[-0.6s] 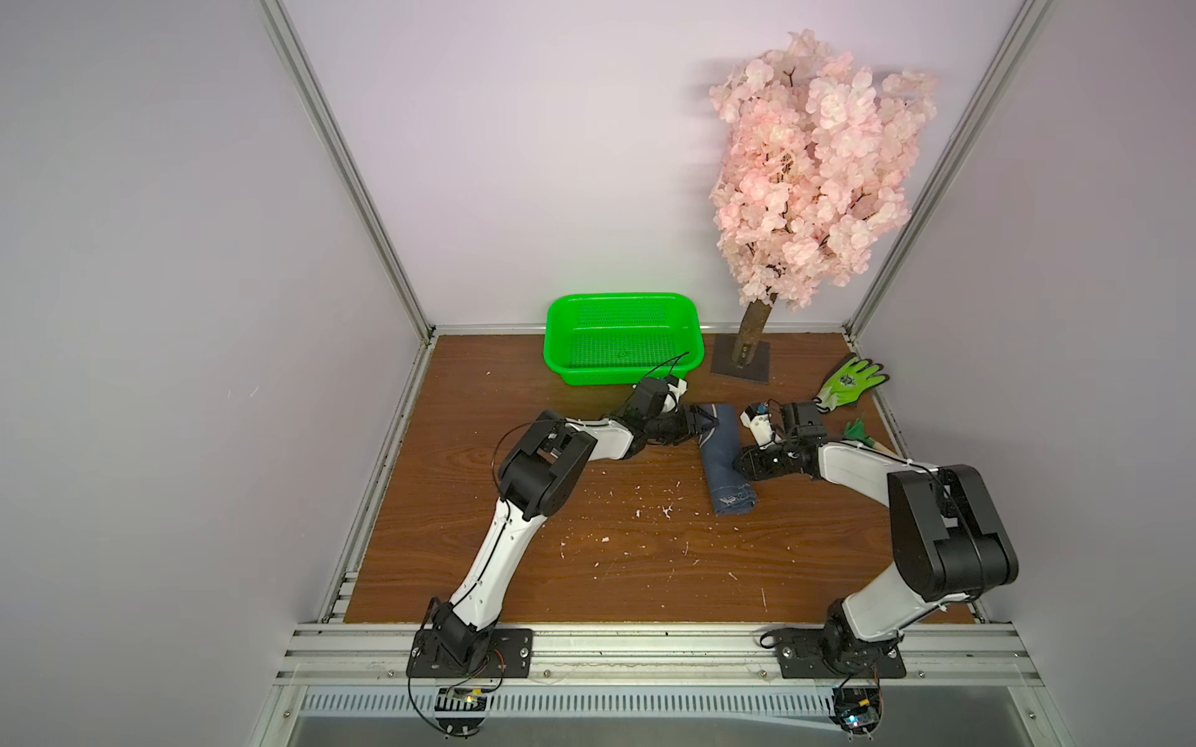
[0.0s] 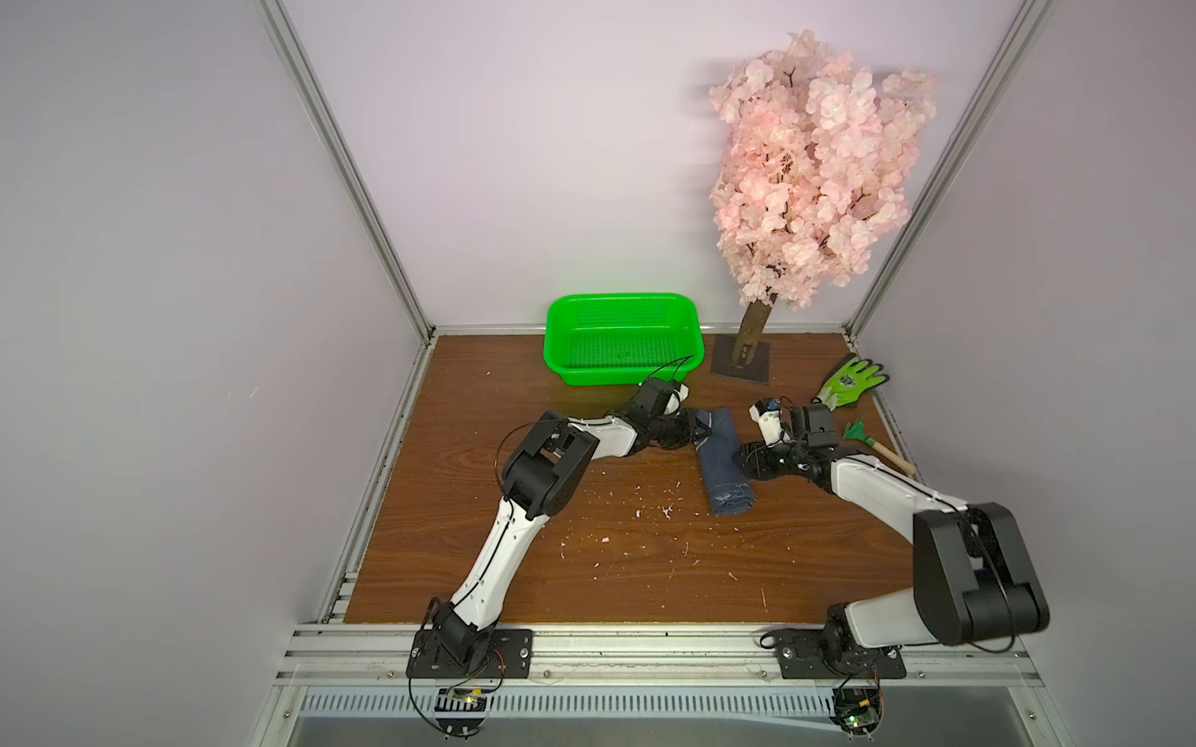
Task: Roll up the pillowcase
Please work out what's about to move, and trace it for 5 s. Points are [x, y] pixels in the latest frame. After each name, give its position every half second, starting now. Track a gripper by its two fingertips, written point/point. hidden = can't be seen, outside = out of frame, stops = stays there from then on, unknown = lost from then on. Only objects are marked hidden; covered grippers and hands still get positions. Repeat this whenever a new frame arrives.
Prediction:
rolled dark blue pillowcase: [723, 461] [714, 464] [706, 467] [705, 467] [705, 465] [699, 459] [691, 420] [667, 349] [645, 327] stops
robot's left gripper: [709, 434]/[710, 433] [685, 433]/[686, 432] [679, 436]/[681, 435] [677, 438]/[678, 437] [675, 439]/[676, 438] [668, 436]/[670, 435] [659, 399]/[661, 398] [639, 333]/[640, 332] [617, 316]/[617, 314] [615, 325]/[617, 322] [612, 337]/[618, 326]
robot's right gripper: [733, 456]/[756, 453] [702, 470]/[729, 484] [684, 492]/[699, 524] [700, 487]/[702, 521] [714, 488]/[713, 507] [710, 479]/[711, 483] [706, 450]/[707, 454] [691, 367]/[693, 372] [670, 328]/[673, 332] stops

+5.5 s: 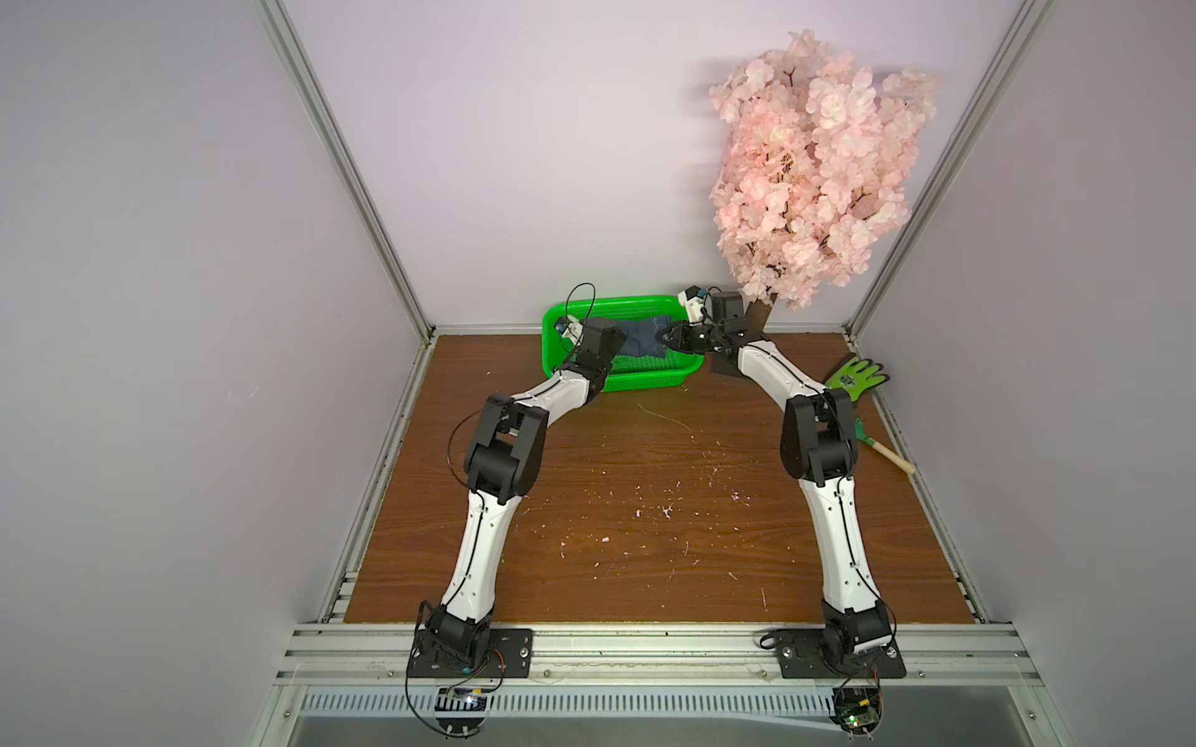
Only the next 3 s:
robot's left gripper: [600, 346]/[615, 324] [592, 351]/[608, 326] [575, 346]/[594, 323] [582, 322]/[604, 303] [573, 324]/[596, 307] [519, 352]/[559, 347] [477, 438]/[522, 435]
robot's right gripper: [658, 334]/[661, 335] [658, 334]/[661, 334] [658, 333]/[661, 333] [655, 340]/[673, 339] [671, 333]/[697, 329] [704, 376]/[742, 369] [779, 429]/[822, 434]

